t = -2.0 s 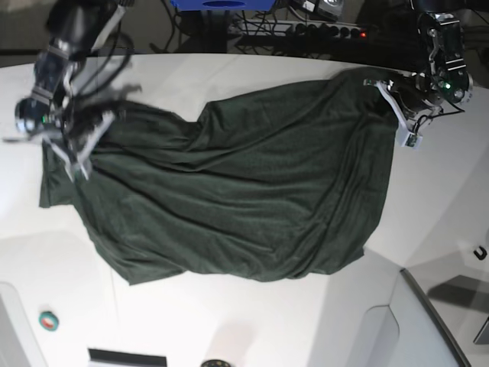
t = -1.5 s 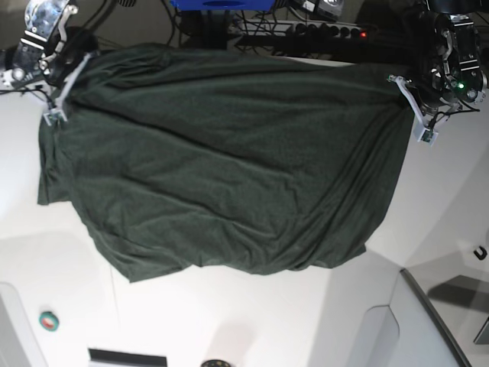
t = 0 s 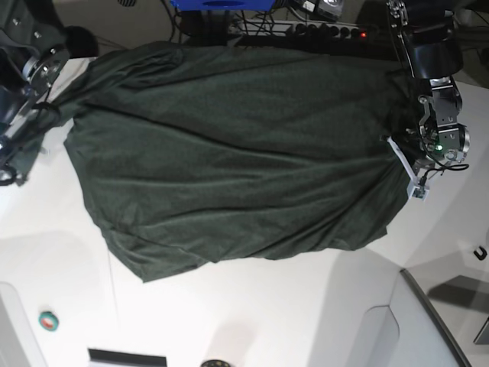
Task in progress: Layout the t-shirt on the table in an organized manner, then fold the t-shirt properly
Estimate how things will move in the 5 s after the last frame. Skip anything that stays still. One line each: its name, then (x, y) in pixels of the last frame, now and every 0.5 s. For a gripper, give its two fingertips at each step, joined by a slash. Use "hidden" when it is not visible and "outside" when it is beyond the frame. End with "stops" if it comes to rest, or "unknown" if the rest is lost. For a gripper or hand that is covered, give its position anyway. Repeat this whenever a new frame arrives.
dark green t-shirt: (228, 152) (227, 152) (226, 152) (227, 152) (226, 152) (220, 152) (221, 147) (229, 145) (228, 145) (218, 147) (231, 142)
robot's left gripper: (406, 158)/(406, 158) (406, 192)/(406, 192) (403, 166)/(403, 166) (408, 148)/(408, 148) (408, 148)/(408, 148) (407, 151)/(407, 151) (403, 166)/(403, 166) (408, 164)/(408, 164) (407, 149)/(407, 149) stops
robot's right gripper: (4, 170)/(3, 170) (84, 228)/(69, 229) (130, 277)/(109, 277) (114, 250)/(94, 246) (103, 238)/(102, 238) (69, 244)/(68, 244) (106, 200)/(105, 201) (116, 196)/(93, 205) (132, 202)/(117, 206) (98, 238)/(97, 239) (217, 196)/(216, 198)

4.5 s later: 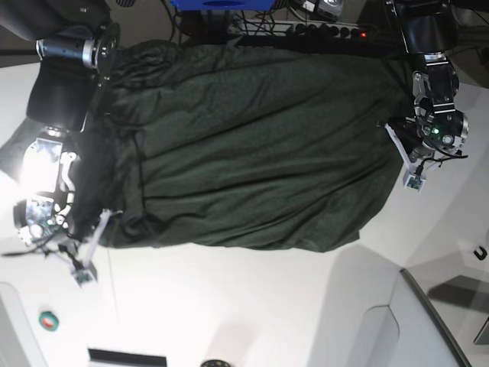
dark green t-shirt: (218, 147) (231, 142) (232, 142) (232, 142) (231, 146) (226, 157) (232, 154) (231, 154) (220, 159) (212, 162) (212, 162)
robot's left gripper: (406, 149)/(406, 149) (407, 152)/(407, 152) (410, 153)/(410, 153) (414, 152)/(414, 152) (415, 150)/(414, 150) (413, 153)/(413, 153) (411, 149)/(411, 149) (401, 150)/(401, 150) (400, 149)/(400, 149) (398, 153)/(398, 153) (389, 137)/(389, 137)
robot's right gripper: (98, 238)/(97, 239) (217, 196)/(216, 198) (162, 171)/(146, 184) (187, 172)/(171, 181) (176, 183)/(174, 184) (178, 279)/(176, 280) (160, 326)/(128, 333) (130, 223)/(128, 223) (58, 191)/(57, 191) (40, 188)/(39, 188) (106, 244)/(104, 244)

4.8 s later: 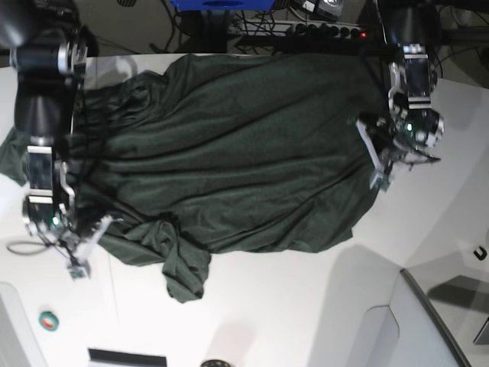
dark green t-shirt: (212, 162) (212, 162) (211, 162) (209, 162) (206, 172) (207, 180) (208, 181) (202, 190) (193, 200) (189, 204) (189, 203)
robot's left gripper: (377, 152)/(377, 152) (398, 140)/(398, 140) (392, 172)/(392, 172) (357, 166)/(357, 166) (344, 210)/(344, 210) (375, 241)/(375, 241) (372, 196)/(372, 196) (372, 164)/(372, 164) (354, 205)/(354, 205) (385, 184)/(385, 184) (432, 111)/(432, 111)
robot's right gripper: (95, 240)/(93, 240) (107, 240)/(105, 240) (79, 271)/(77, 270) (81, 221)/(80, 221) (86, 166)/(86, 166) (77, 176)/(76, 176) (66, 179)/(66, 179) (58, 182)/(58, 182) (39, 203)/(38, 203) (19, 178)/outside (13, 153)/(3, 148)

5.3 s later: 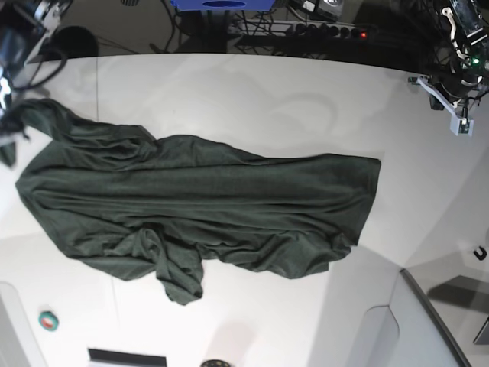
dark green t-shirt: (189, 203) (189, 199) (189, 193) (190, 190) (192, 189) stops
robot's left gripper: (434, 106)/(434, 106) (432, 105)/(432, 105) (433, 101)/(433, 101) (433, 104)/(433, 104) (433, 106)/(433, 106) (429, 95)/(429, 95) (423, 95)/(423, 95) (410, 93)/(390, 91) (389, 87)/(365, 87) (374, 112)/(353, 115) (356, 129)/(337, 136)
robot's right gripper: (2, 136)/(1, 136) outside outside outside (32, 233)/(31, 233) (233, 255)/(193, 272) (27, 197)/(5, 178) (24, 162)/(18, 141) (45, 179)/(36, 159) (56, 183)/(46, 164) (59, 178)/(51, 164)

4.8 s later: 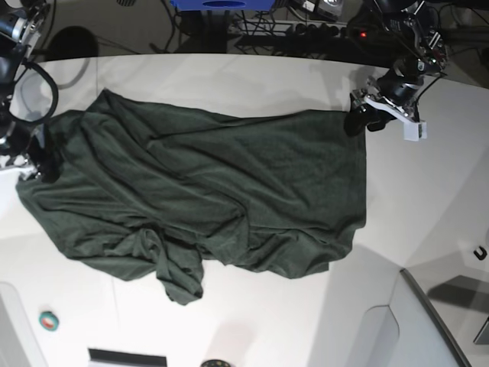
dark green t-shirt: (194, 192) (194, 192) (199, 181) (199, 177) (200, 177) (200, 177) (200, 177) (203, 177) (207, 192) (208, 204) (210, 170)
robot's left gripper: (366, 122)/(347, 127) (324, 131)/(323, 131) (367, 129)/(366, 129) (363, 113)/(362, 113) (364, 113)/(363, 113) (365, 114)/(364, 113) (365, 114)/(364, 113) (377, 118)/(375, 117) (389, 144)/(388, 144) (392, 166)/(390, 166) (393, 112)/(392, 111)
robot's right gripper: (57, 176)/(51, 164) (59, 167)/(58, 165) (51, 149)/(51, 148) (45, 147)/(37, 132) (53, 111)/(45, 100) (74, 113)/(64, 103) (82, 113)/(73, 104) (76, 99)/(75, 99) (55, 158)/(54, 157) (50, 166)/(49, 165) (71, 94)/(70, 93)

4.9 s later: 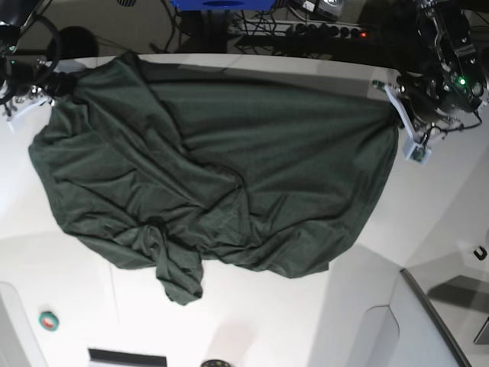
dark green t-shirt: (211, 170) (209, 173) (208, 166) (208, 166) (208, 171) (206, 191) (199, 220) (188, 284) (176, 358) (204, 273) (208, 225)
robot's left gripper: (394, 120)/(393, 120) (381, 107)/(380, 106) (377, 103)/(376, 102) (379, 104)/(377, 103) (380, 105)/(379, 104) (385, 170)/(384, 169) (369, 255)/(367, 254) outside outside (395, 190)/(394, 189) (383, 135)/(382, 134)
robot's right gripper: (72, 94)/(71, 93) (71, 106)/(68, 102) (71, 96)/(60, 82) (103, 100)/(92, 87) (97, 92)/(96, 91) (68, 172)/(67, 172) (71, 256)/(70, 256) outside outside (73, 178)/(72, 177) (78, 126)/(78, 126)

